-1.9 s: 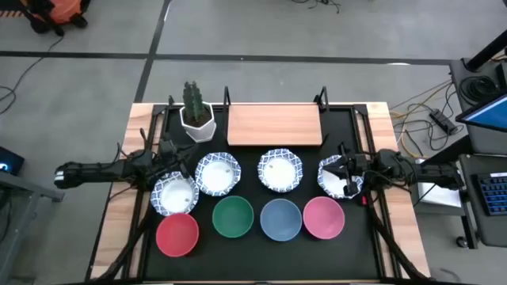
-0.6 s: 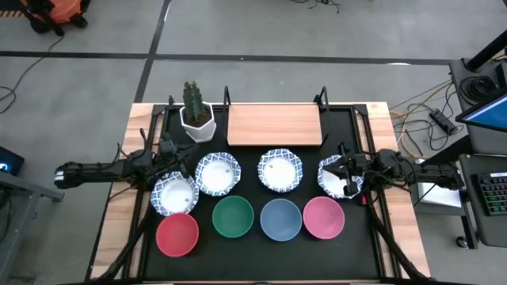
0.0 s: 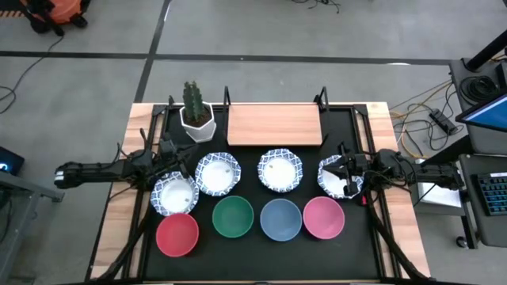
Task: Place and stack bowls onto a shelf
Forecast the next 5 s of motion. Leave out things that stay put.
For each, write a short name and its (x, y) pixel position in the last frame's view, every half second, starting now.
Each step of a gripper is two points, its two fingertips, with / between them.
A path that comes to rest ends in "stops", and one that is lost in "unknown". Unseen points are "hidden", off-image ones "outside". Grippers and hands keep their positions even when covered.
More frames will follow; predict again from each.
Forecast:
left gripper: (197, 147)/(196, 145) (197, 147)/(196, 145) (197, 147)/(196, 145) (197, 147)/(196, 145) (197, 147)/(196, 145) (190, 143)/(188, 141) (180, 140)/(178, 137) (186, 145)/(185, 142) (205, 161)/(203, 157) (210, 188)/(207, 182) (213, 195)/(211, 183)
right gripper: (322, 169)/(323, 166) (322, 169)/(323, 166) (322, 169)/(323, 166) (322, 169)/(323, 166) (322, 169)/(323, 166) (328, 162)/(329, 159) (336, 148)/(337, 146) (339, 138)/(340, 135) (337, 136)/(338, 134) (335, 137)/(336, 134) (333, 139)/(334, 137)

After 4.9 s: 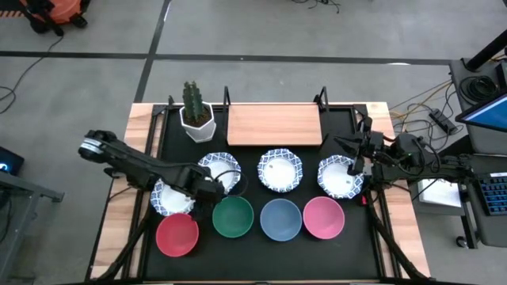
blue and white patterned bowl: (218, 174) (218, 174) (219, 173) (239, 165) (255, 153) (253, 126) (252, 116) stops
left gripper: (214, 195)/(210, 183) (208, 195)/(214, 182) (210, 192)/(212, 186) (226, 180)/(228, 174) (239, 165)/(241, 160) (241, 140)/(243, 134) (242, 131)/(244, 124) (241, 134)/(245, 124) (242, 142)/(244, 129) (237, 158)/(237, 144) (229, 162)/(229, 148)
right gripper: (333, 139)/(334, 137) (333, 139)/(334, 137) (332, 139)/(334, 137) (331, 140)/(333, 138) (331, 141)/(333, 139) (331, 142)/(333, 139) (331, 142)/(332, 140) (331, 143)/(332, 140) (326, 151)/(327, 148) (311, 162)/(312, 158) (308, 169)/(308, 164)

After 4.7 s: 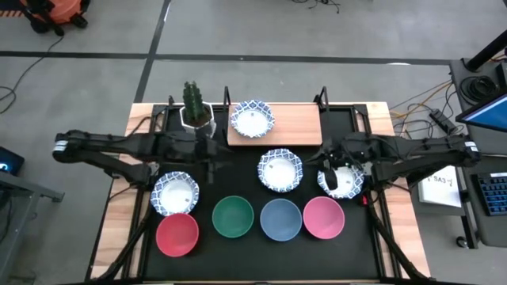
pink bowl: (324, 218) (324, 218) (324, 218) (324, 218) (324, 218) (324, 218) (324, 218) (316, 205) (304, 183) (298, 162) (295, 140)
left gripper: (232, 164)/(232, 150) (227, 161)/(227, 147) (227, 156)/(226, 143) (227, 153)/(225, 141) stops
right gripper: (304, 164)/(305, 161) (310, 173)/(310, 166) (310, 180)/(310, 170) (313, 191)/(312, 179) (319, 203)/(316, 191) (319, 203)/(317, 194) (320, 202)/(319, 196) (316, 189)/(315, 184) (309, 168)/(309, 163) (307, 149)/(307, 144) (305, 129)/(306, 125)

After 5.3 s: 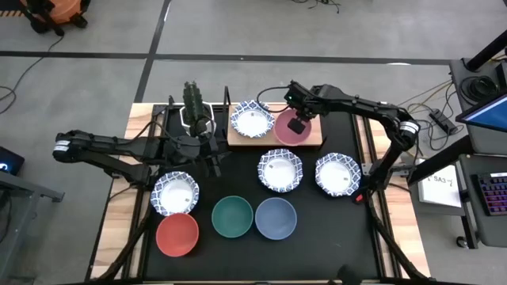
blue and white patterned bowl: (174, 194) (174, 194) (174, 194) (174, 194) (174, 194) (174, 194) (174, 194) (174, 194) (174, 192) (174, 190) (187, 176)
pink bowl: (292, 127) (295, 123) (294, 122) (293, 117) stops
left gripper: (231, 153)/(228, 140) (231, 153)/(228, 140) (231, 153)/(228, 140) (230, 155)/(228, 143) (222, 167)/(222, 154) (209, 183)/(211, 170) (198, 193)/(201, 180) (190, 202)/(190, 189) (188, 201)/(188, 190) (187, 199)/(186, 192) (194, 186)/(194, 181)
right gripper: (303, 118)/(305, 113) (306, 115)/(307, 110) (306, 124)/(310, 121) (301, 126)/(306, 127) (295, 141)/(302, 142) (293, 160)/(299, 153) stops

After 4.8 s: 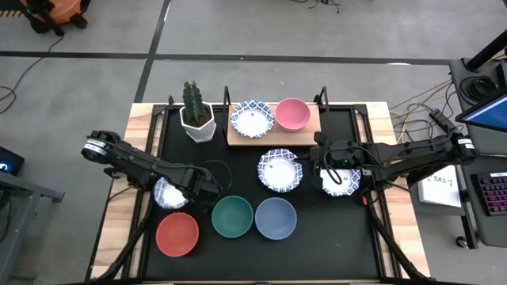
blue and white patterned bowl: (174, 189) (206, 157) (238, 125) (249, 113) stops
left gripper: (186, 198)/(185, 193) (207, 168)/(207, 163) (228, 139)/(229, 134) (236, 128)/(237, 123) (235, 130)/(237, 125) (235, 132)/(237, 127) (237, 132)/(239, 127) (238, 133)/(242, 126) (237, 135)/(242, 124) (239, 143)/(241, 130) (239, 164)/(239, 151)

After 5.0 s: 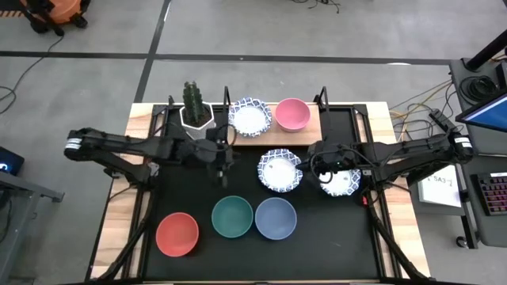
blue bowl: (276, 219) (276, 219) (276, 219) (276, 219) (276, 219) (276, 212) (275, 179) (274, 146) (277, 122) (286, 110) (291, 103)
left gripper: (239, 164)/(239, 151) (232, 164)/(232, 152) (228, 164)/(228, 151) stops
right gripper: (295, 167)/(299, 159) (294, 172)/(294, 161) (293, 202)/(288, 189) (288, 212)/(295, 199) (288, 211)/(294, 203) (288, 204)/(293, 200) (289, 173)/(294, 170) (290, 143)/(294, 139) (293, 119)/(298, 116) (301, 107)/(306, 105) (306, 100)/(311, 97)

